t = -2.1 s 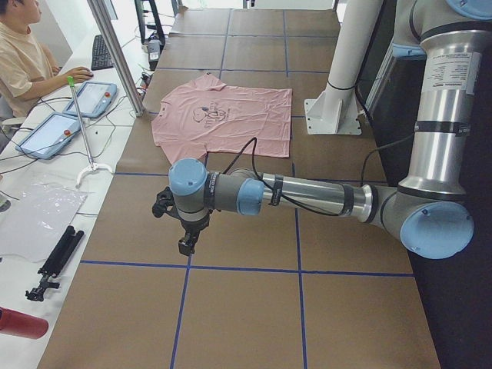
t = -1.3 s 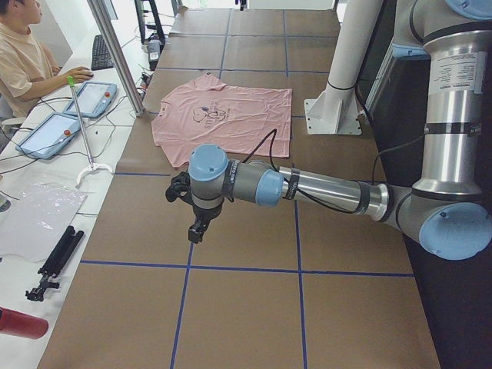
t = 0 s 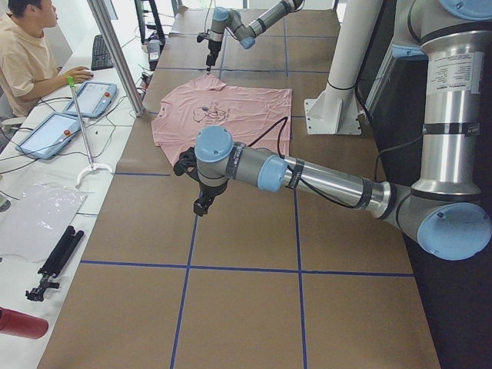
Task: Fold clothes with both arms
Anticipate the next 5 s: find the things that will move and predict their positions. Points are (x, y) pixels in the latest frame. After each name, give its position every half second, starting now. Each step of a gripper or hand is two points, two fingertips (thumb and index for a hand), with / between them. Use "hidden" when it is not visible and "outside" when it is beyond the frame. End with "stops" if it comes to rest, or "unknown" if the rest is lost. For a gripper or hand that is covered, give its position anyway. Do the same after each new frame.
hand on the left: (85, 71)/(93, 73) (85, 71)/(93, 73) (85, 71)/(93, 73) (85, 71)/(93, 73) (85, 71)/(93, 73) (85, 71)/(93, 73) (85, 71)/(93, 73) (82, 71)/(89, 73) (68, 71)/(75, 74) (55, 71)/(62, 75) (45, 71)/(51, 76)
hand on the right: (58, 67)/(61, 71) (58, 67)/(61, 71) (58, 67)/(61, 71) (58, 67)/(61, 71) (58, 67)/(61, 71) (58, 67)/(61, 71) (58, 67)/(61, 71) (58, 67)/(60, 71) (56, 69)/(57, 74) (54, 71)/(53, 76) (53, 72)/(51, 77)
robot's left gripper: (205, 211)/(221, 190) (207, 212)/(223, 190) (208, 212)/(224, 189) (210, 211)/(224, 189) (210, 211)/(224, 188) (210, 209)/(225, 186) (210, 200)/(221, 176) (200, 165)/(207, 144) (183, 157)/(188, 140) (170, 166)/(177, 151) (169, 171)/(175, 158)
robot's right gripper: (210, 73)/(214, 68) (207, 79)/(211, 74) (207, 80)/(209, 77) (208, 79)/(208, 79) (203, 82)/(203, 82) (201, 91)/(201, 91) (199, 97)/(202, 92) (203, 88)/(207, 81) (220, 58)/(223, 54) (240, 39)/(242, 37) (241, 38)/(244, 36)

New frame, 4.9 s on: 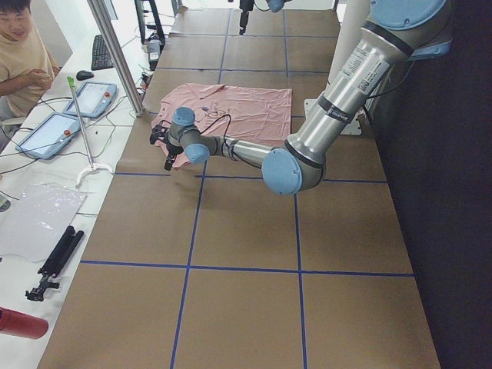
hand on the left: (45, 72)/(51, 76) (49, 70)/(54, 75) (53, 69)/(58, 73) (55, 69)/(60, 73) (55, 70)/(59, 75) (55, 72)/(59, 77) (55, 72)/(59, 78) (54, 72)/(58, 77) (50, 69)/(55, 75) (47, 66)/(51, 72) (42, 54)/(48, 60)
hand on the right: (53, 72)/(51, 78) (54, 70)/(54, 75) (55, 69)/(57, 72) (56, 68)/(59, 71) (56, 68)/(58, 72) (56, 68)/(57, 73) (55, 68)/(56, 74) (53, 69)/(54, 75) (52, 69)/(52, 75) (51, 68)/(50, 75) (53, 68)/(54, 73)
robot's left gripper: (169, 170)/(175, 156) (173, 172)/(177, 163) (174, 169)/(176, 165) (176, 153)/(176, 153) (185, 136)/(185, 135) (181, 130)/(181, 130) (180, 129)/(181, 126) (194, 129)/(198, 114) (217, 129)/(218, 114) (222, 131)/(223, 115) (222, 131)/(223, 115)
robot's right gripper: (242, 37)/(244, 36) (241, 38)/(243, 36) (241, 38)/(243, 36) (241, 40)/(243, 37) (238, 42)/(240, 40) (235, 44)/(238, 42) (235, 46)/(237, 43) (235, 52)/(237, 48) (245, 69)/(249, 66) (260, 80)/(266, 78) (276, 87)/(283, 84)

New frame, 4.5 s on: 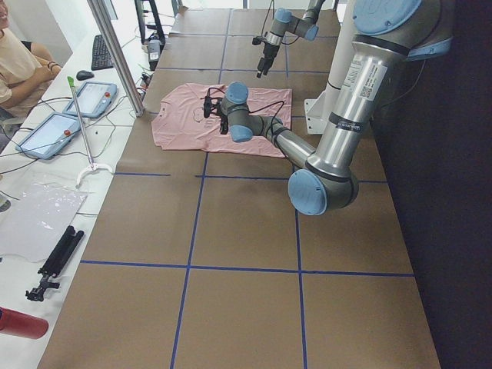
hand on the left: (47, 67)/(52, 72) (43, 55)/(48, 60) (38, 43)/(44, 48) (42, 43)/(48, 47) (53, 54)/(59, 60) (62, 61)/(69, 66) (70, 63)/(77, 67) (77, 65)/(85, 67) (82, 68)/(90, 70) (85, 71)/(93, 73) (85, 71)/(93, 73)
hand on the right: (51, 68)/(50, 75) (53, 68)/(54, 73) (55, 68)/(58, 72) (56, 68)/(60, 71) outside outside outside (57, 67)/(61, 69) stops
robot's left gripper: (222, 131)/(223, 115) (222, 131)/(223, 115) (222, 132)/(223, 115) (222, 132)/(223, 115) (222, 132)/(223, 115) (222, 131)/(223, 115) (222, 131)/(223, 115) (222, 131)/(223, 114) (246, 139)/(244, 123) (275, 155)/(270, 142) (286, 161)/(281, 149)
robot's right gripper: (260, 80)/(266, 77) (275, 87)/(283, 84) (284, 90)/(293, 87) (288, 92)/(296, 88) (289, 93)/(296, 89) (290, 93)/(294, 91) (291, 93)/(293, 91) stops

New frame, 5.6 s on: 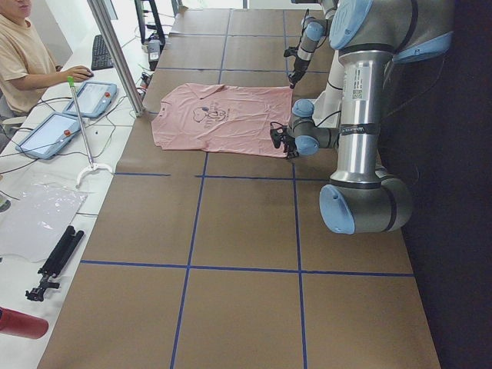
pink T-shirt: (222, 119) (223, 119) (223, 119) (227, 118) (235, 116) (227, 116) (218, 117) (212, 117) stops
robot's left gripper: (288, 159)/(285, 152) (288, 158)/(287, 153) (289, 152)/(288, 152) (299, 137)/(299, 136) (310, 118)/(310, 118) (291, 116)/(290, 116) (243, 124)/(243, 124) (215, 129)/(215, 129) (201, 137)/(201, 137) (194, 145)/(194, 145) (193, 148)/(193, 148)
robot's right gripper: (292, 89)/(293, 89) (292, 89)/(293, 89) (292, 89)/(292, 89) (292, 84)/(292, 84) (295, 72)/(295, 71) (274, 69)/(274, 69) (234, 70)/(234, 70) (206, 70)/(206, 69) (193, 80)/(193, 80) (192, 84)/(192, 84) (192, 87)/(192, 87)

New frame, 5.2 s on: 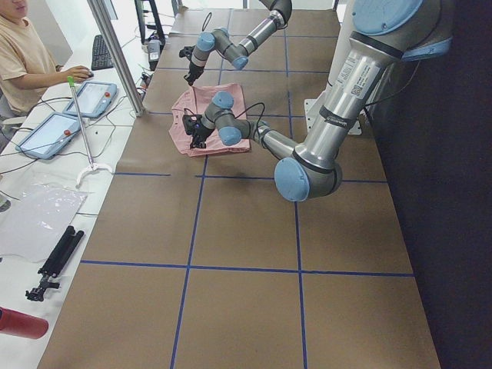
pink T-shirt: (210, 121) (210, 121) (210, 121) (210, 121) (210, 121) (210, 121) (213, 120) (230, 114) (257, 105) (268, 101) (268, 101)
robot's left gripper: (193, 148)/(192, 147) (194, 148)/(193, 144) (197, 137)/(196, 132) (198, 135)/(197, 130) (198, 134)/(197, 129) (198, 134)/(197, 129) (198, 133)/(197, 128) (198, 131)/(197, 125) (205, 122)/(203, 116) (224, 117)/(221, 111) (255, 127)/(251, 119)
robot's right gripper: (192, 88)/(192, 87) (192, 93)/(197, 90) (210, 86)/(218, 82) (231, 90)/(239, 85) (234, 90)/(242, 85) (236, 90)/(241, 87) (243, 88)/(243, 87) (264, 82)/(264, 82) (305, 81)/(305, 80) (317, 79)/(318, 76) (290, 72)/(296, 68)

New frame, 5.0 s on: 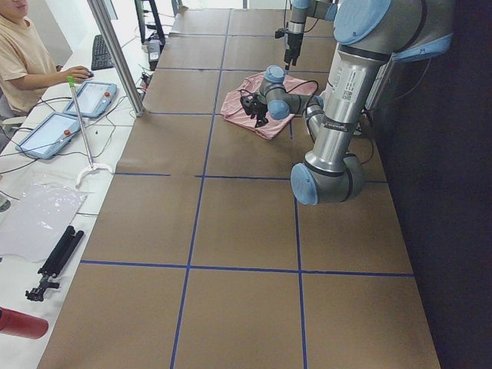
pink T-shirt: (268, 101) (268, 101) (268, 101) (268, 101) (267, 101) (267, 101) (265, 102) (252, 111) (233, 121) (218, 129) (218, 129)
robot's left gripper: (257, 128)/(253, 120) (268, 135)/(264, 127) (272, 137)/(268, 129) (275, 141)/(270, 133) (275, 141)/(271, 135) (273, 136)/(273, 136) (263, 135)/(263, 134) (226, 138)/(226, 138) (175, 137)/(175, 137) (170, 140)/(169, 136) (184, 137)/(183, 131)
robot's right gripper: (287, 71)/(293, 67) (263, 67)/(270, 64) (262, 67)/(269, 64) (262, 68)/(269, 65) (262, 68)/(269, 65) (262, 70)/(268, 67) (261, 69)/(268, 66) (261, 68)/(268, 66) (261, 68)/(268, 66) (262, 80)/(269, 78) (263, 103)/(271, 100)

